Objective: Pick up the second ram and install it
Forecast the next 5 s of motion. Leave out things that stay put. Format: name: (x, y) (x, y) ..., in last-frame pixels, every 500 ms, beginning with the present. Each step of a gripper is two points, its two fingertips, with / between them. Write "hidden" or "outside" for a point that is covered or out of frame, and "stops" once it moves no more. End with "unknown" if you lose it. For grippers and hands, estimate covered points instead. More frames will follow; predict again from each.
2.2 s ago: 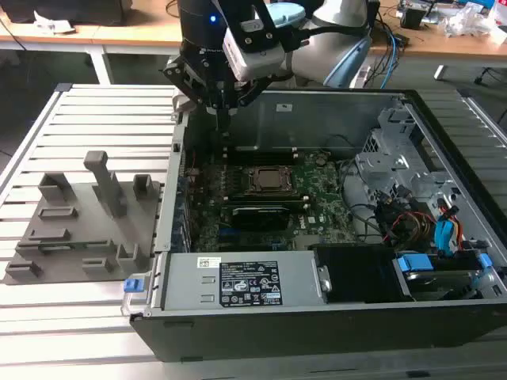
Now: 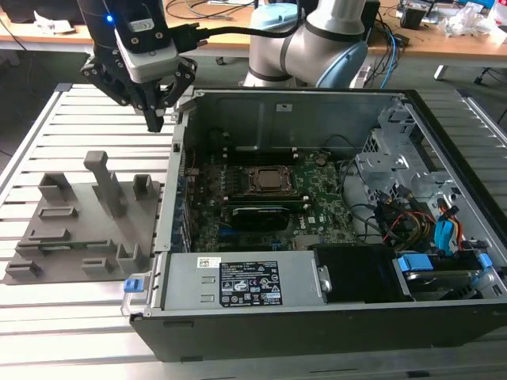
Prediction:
gripper: (157, 142)/(157, 142) (148, 143)/(147, 143) (136, 143)/(136, 143) (123, 144)/(122, 144) (115, 144)/(114, 144) (105, 145)/(105, 145) (94, 145)/(94, 145) (87, 145)/(87, 145) (78, 146)/(78, 146) (69, 149)/(69, 149) (59, 153)/(59, 153)

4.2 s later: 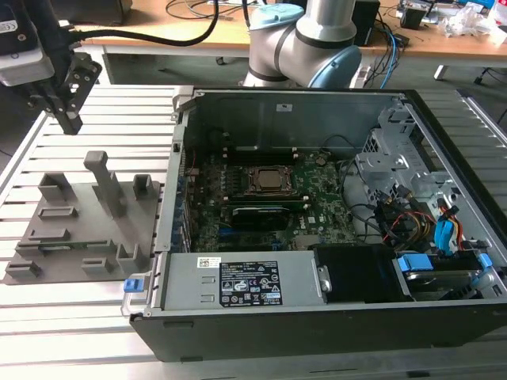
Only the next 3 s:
gripper: (75, 146)/(75, 146) (65, 150)/(65, 150) (56, 153)/(55, 153) (49, 155)/(49, 155) (43, 156)/(43, 156) (37, 157)/(36, 157) (32, 158)/(32, 158)

